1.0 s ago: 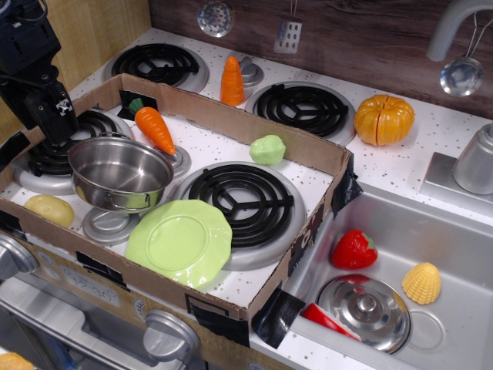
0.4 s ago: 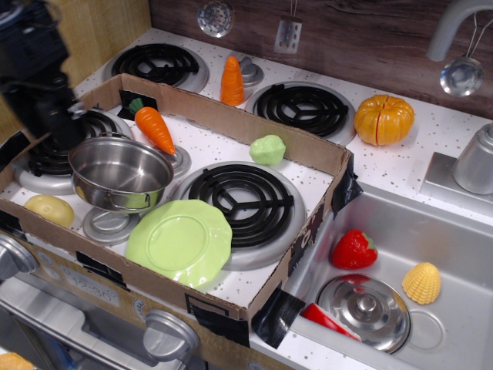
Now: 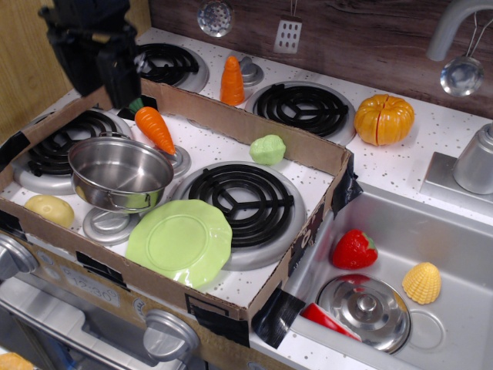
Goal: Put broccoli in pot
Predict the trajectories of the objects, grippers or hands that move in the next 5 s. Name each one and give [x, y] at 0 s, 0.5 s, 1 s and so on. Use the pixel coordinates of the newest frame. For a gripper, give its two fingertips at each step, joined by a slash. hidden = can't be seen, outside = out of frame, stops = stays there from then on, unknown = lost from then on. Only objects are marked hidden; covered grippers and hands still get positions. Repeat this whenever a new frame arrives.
light green toy broccoli: [267, 150] [267, 150] [267, 150] [267, 150] [267, 150] [266, 150] [261, 150] [246, 124] [198, 101] [125, 128] [154, 177]
black robot gripper: [85, 96]/[121, 109] [148, 123]/[186, 134] [203, 133]/[240, 145] [223, 135]/[262, 147] [233, 142]/[272, 154] [235, 154]/[272, 166] [238, 160]/[273, 170] [223, 137]/[257, 147] [176, 116]/[210, 127] [92, 136]/[133, 143] [69, 135]/[124, 146]

